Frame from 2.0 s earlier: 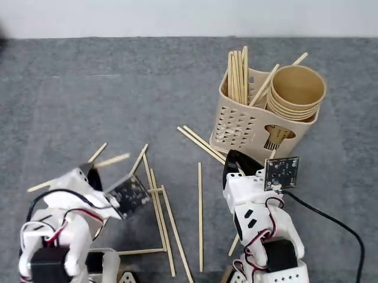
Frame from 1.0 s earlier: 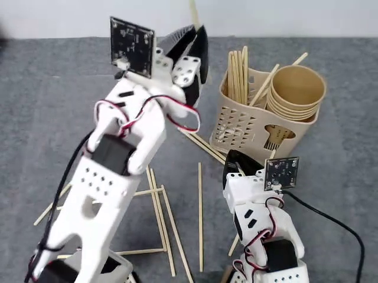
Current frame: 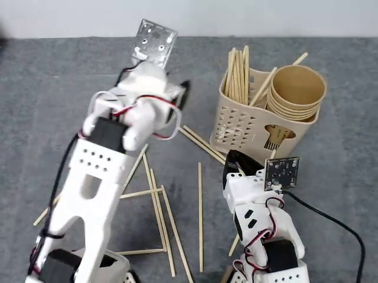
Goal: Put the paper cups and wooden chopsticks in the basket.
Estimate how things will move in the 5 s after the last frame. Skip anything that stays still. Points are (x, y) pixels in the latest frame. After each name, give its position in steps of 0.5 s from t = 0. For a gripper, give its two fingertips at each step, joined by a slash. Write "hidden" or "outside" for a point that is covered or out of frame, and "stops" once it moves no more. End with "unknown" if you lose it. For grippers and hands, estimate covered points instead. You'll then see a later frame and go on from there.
wooden chopstick: (110, 199) (110, 199) (110, 199) (109, 196) (112, 192) hidden hidden (224, 35) (247, 47) (228, 100) (227, 100)
wooden chopstick: (122, 190) (122, 190) (122, 190) (122, 190) (122, 186) (121, 182) stops
wooden chopstick: (155, 202) (155, 202) (155, 202) (155, 201) (161, 203) (165, 205) stops
left gripper: (189, 81)/(168, 77) (144, 165)/(125, 154) (140, 187)/(122, 173) (137, 199)/(122, 185) (135, 183)/(128, 176) (135, 154)/(130, 149) (172, 87)/(167, 84) (234, 4)/(228, 2) (262, 11)/(254, 9) (230, 37)/(208, 29) (138, 75)/(119, 71)

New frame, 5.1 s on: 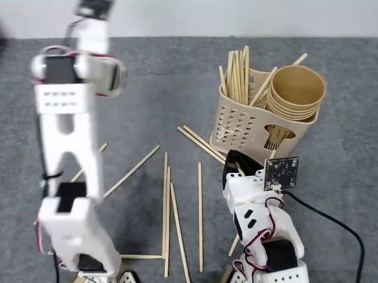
wooden chopstick: (165, 205) (165, 205) (165, 205) (165, 205) (165, 205) (168, 205) (172, 197) (175, 187) (179, 195) stops
wooden chopstick: (168, 222) (168, 222) (168, 222) (168, 222) (170, 222) (179, 225) stops
wooden chopstick: (180, 235) (180, 235) (180, 235) (180, 235) (183, 235) (193, 236) (195, 236) stops
wooden chopstick: (201, 217) (201, 217) (201, 217) (201, 217) (201, 217) (204, 215) (209, 213) stops
left gripper: (120, 83)/(102, 80) (63, 121)/(46, 123) (61, 147)/(46, 150) (70, 165)/(55, 168) (72, 167)/(57, 171) (72, 167)/(57, 171) (73, 168)/(57, 171) (74, 169)/(58, 173) stops
right gripper: (230, 151)/(235, 150) (201, 168)/(211, 163) (182, 179)/(202, 170) (162, 196)/(183, 184) (158, 194)/(176, 185) (163, 193)/(172, 188) (166, 177)/(173, 173) (179, 130)/(186, 126) (199, 93)/(208, 89) (176, 160)/(193, 152) (174, 178)/(191, 169)

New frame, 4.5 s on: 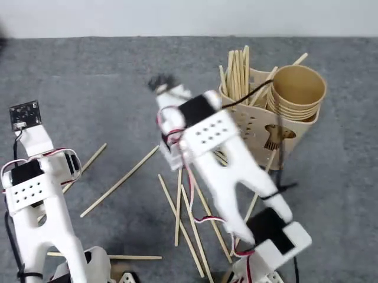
wooden chopstick: (179, 195) (180, 195) (180, 195) (192, 201) (196, 202) (216, 147) (240, 79) (256, 40) (258, 44) (237, 91) (235, 91)
wooden chopstick: (209, 212) (209, 212) (209, 212) (203, 217) (200, 209) (219, 152) (243, 85) (257, 46) (257, 50) (230, 98) hidden
right gripper: (176, 160)/(193, 152) (174, 178)/(191, 169) (171, 196)/(189, 186) (181, 186)/(189, 181) (180, 176)/(186, 173) (202, 117)/(210, 114) (231, 45)/(240, 43) (249, 11)/(260, 9) (252, 34)/(263, 33) (249, 67)/(269, 67) (217, 137)/(237, 130)

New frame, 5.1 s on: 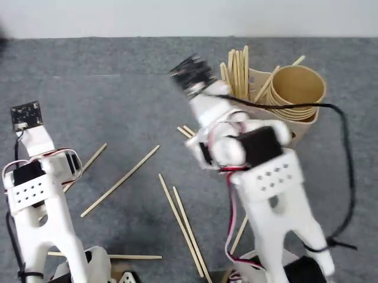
wooden chopstick: (181, 225) (181, 225) (181, 225) (181, 225) (180, 226) (175, 229) (172, 231) (172, 231) (172, 231) (173, 231) (179, 229)
wooden chopstick: (218, 158) (218, 158) (218, 158) (213, 171) (189, 208) (170, 246) (165, 259) stops
wooden chopstick: (223, 157) (223, 157) (223, 157) hidden (197, 181) (195, 186) (194, 190) (194, 190) hidden hidden hidden
wooden chopstick: (252, 203) (252, 203) (251, 201) (249, 201) (234, 220) (236, 238) (241, 244) stops
stack of paper cups: (294, 97) (294, 97) (292, 96) (290, 96) (286, 102) (285, 104) stops
right gripper: (201, 146)/(221, 138) (183, 153)/(202, 142) (185, 146)/(203, 136) (185, 146)/(196, 139) (170, 154)/(178, 149) (160, 150)/(169, 144) (163, 165)/(179, 154) (164, 196)/(189, 176) (163, 214)/(197, 180) (161, 218)/(190, 190) (168, 212)/(183, 201)

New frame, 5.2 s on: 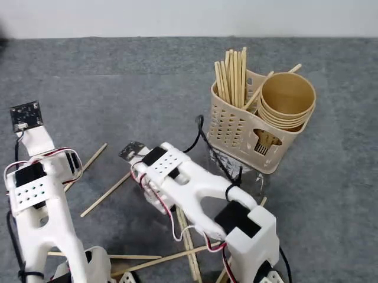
wooden chopstick: (120, 181) (120, 181) (120, 181) (120, 181) (120, 181) (120, 181) (120, 181) (120, 181) (120, 181) (121, 175) (123, 148)
wooden chopstick: (182, 229) (186, 224) (182, 194) (200, 119) (217, 44) (235, 46) (239, 60) (230, 84) stops
wooden chopstick: (188, 237) (196, 232) (191, 201) (206, 126) (221, 52) (237, 54) (241, 67) (236, 90) stops
wooden chopstick: (165, 259) (164, 254) (161, 250) (162, 254) (164, 259) stops
left gripper: (76, 170)/(60, 174) (76, 170)/(60, 174) (76, 170)/(60, 174) (76, 170)/(60, 174) (76, 170)/(60, 174) (76, 170)/(60, 174) (76, 170)/(60, 174) (86, 172)/(70, 173) (132, 184)/(114, 171) (139, 174)/(124, 161) (137, 146)/(127, 137)
right gripper: (173, 208)/(182, 202) (167, 203)/(173, 198) (158, 168)/(165, 163) (183, 84)/(192, 82) (208, 0)/(220, 0) (228, 8)/(241, 6) (236, 33)/(256, 30) (234, 85)/(256, 81) (241, 151)/(262, 147) (239, 163)/(259, 161) (249, 159)/(268, 158)

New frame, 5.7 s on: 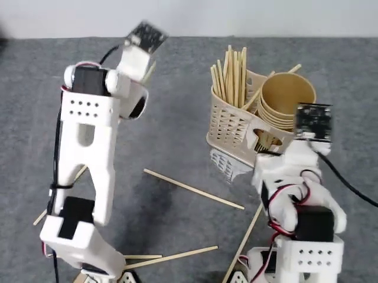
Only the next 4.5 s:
wooden chopstick: (127, 108) (195, 56) (231, 58) (225, 88) (223, 85) stops
wooden chopstick: (70, 184) (70, 184) (70, 184) (70, 184) (70, 184) (70, 184) (70, 184) (71, 180) (79, 155) (86, 130)
left gripper: (135, 106)/(130, 103) (206, 36)/(199, 34) (243, 27)/(233, 25) (226, 73)/(203, 68) (141, 107)/(121, 101) (92, 151)/(76, 141) (99, 159)/(87, 149) (101, 147)/(94, 142) (108, 126)/(102, 121) (115, 106)/(110, 101)
right gripper: (263, 153)/(280, 154) (294, 141)/(304, 144) (294, 141)/(304, 144) (292, 142)/(301, 145) (282, 143)/(291, 145) (275, 142)/(284, 144) stops

